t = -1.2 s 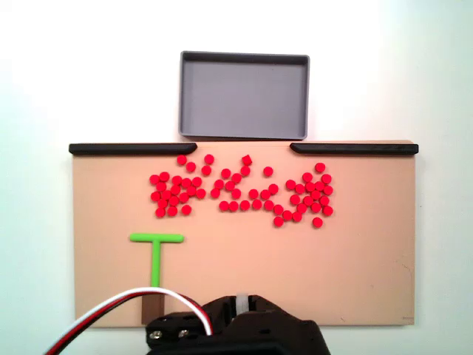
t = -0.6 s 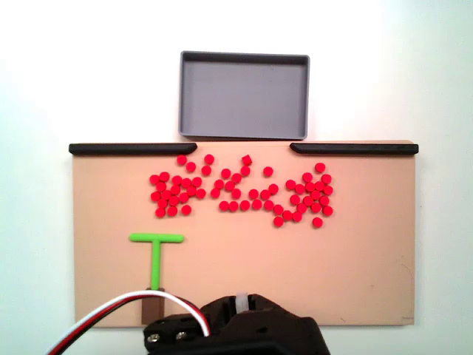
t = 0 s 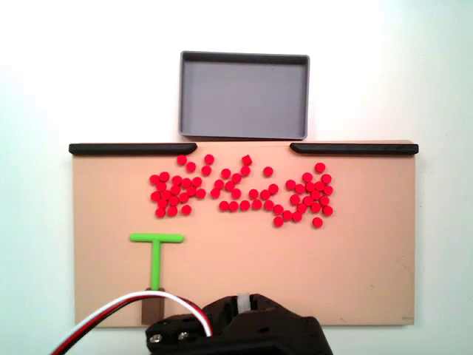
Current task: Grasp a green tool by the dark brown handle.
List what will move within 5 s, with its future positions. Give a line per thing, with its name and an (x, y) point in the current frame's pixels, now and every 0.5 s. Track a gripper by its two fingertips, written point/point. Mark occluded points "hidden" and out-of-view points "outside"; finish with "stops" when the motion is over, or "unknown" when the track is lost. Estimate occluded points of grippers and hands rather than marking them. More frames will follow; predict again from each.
green T-shaped tool with brown handle: (155, 277) (155, 277) (155, 277) (155, 277) (155, 277) (155, 277) (155, 277) (155, 277) (155, 277) (155, 282) (167, 291)
black robot gripper: (239, 296)/(247, 296) (202, 308)/(209, 308) (164, 320)/(172, 320) (146, 329)/(156, 329) (138, 326)/(158, 326) (136, 317)/(162, 317) (138, 309)/(165, 310) (140, 303)/(164, 304) (140, 301)/(162, 301) (143, 306)/(163, 305) (157, 316)/(178, 315)

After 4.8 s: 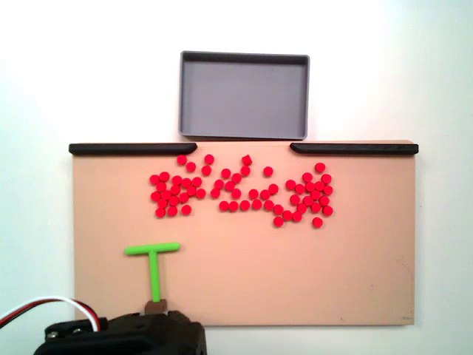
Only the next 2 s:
green T-shaped tool with brown handle: (155, 289) (184, 293) (245, 286) (257, 285) (254, 285)
black robot gripper: (144, 313)/(165, 312) (175, 322)/(198, 319) (237, 314)/(261, 312) (247, 312)/(270, 311) (243, 312)/(266, 312)

